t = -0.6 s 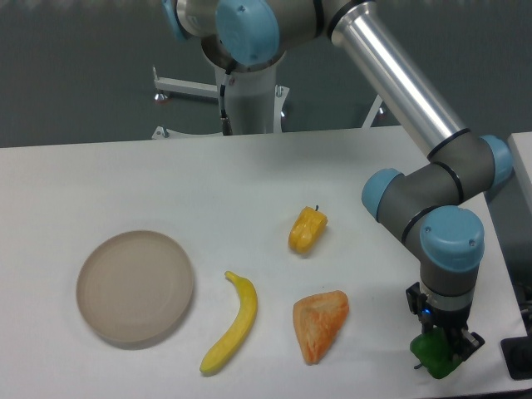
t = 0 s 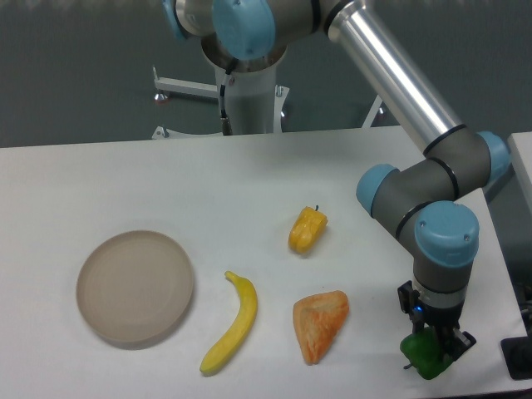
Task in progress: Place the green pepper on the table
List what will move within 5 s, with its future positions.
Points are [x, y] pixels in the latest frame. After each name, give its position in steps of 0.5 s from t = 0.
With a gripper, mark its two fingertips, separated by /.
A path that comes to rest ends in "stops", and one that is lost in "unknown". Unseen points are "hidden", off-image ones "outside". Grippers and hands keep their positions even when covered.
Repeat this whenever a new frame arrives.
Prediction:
green bell pepper: [426, 354] [407, 318] [389, 281] [398, 237] [395, 217] [393, 215] [386, 214] [380, 213] [376, 213] [373, 212] [370, 211]
gripper: [438, 350]/[423, 335] [421, 324]/[407, 309] [397, 278]/[384, 264] [408, 227]/[397, 213] [403, 215]/[394, 201] [402, 213]/[393, 200] [395, 213]/[387, 199] [386, 212]/[378, 198] [385, 211]/[377, 198] [383, 211]/[375, 197] [375, 210]/[366, 195]

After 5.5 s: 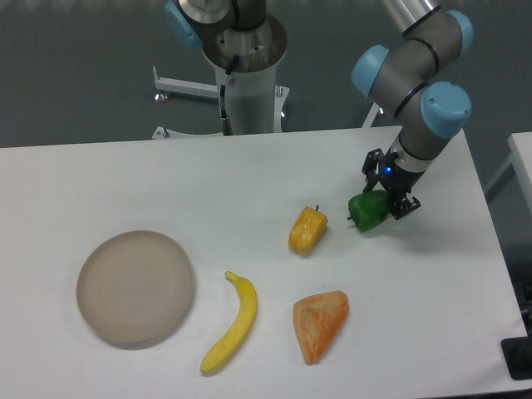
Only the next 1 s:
gripper: [387, 216]/[367, 186] [392, 218]/[368, 185] [414, 220]/[387, 187]

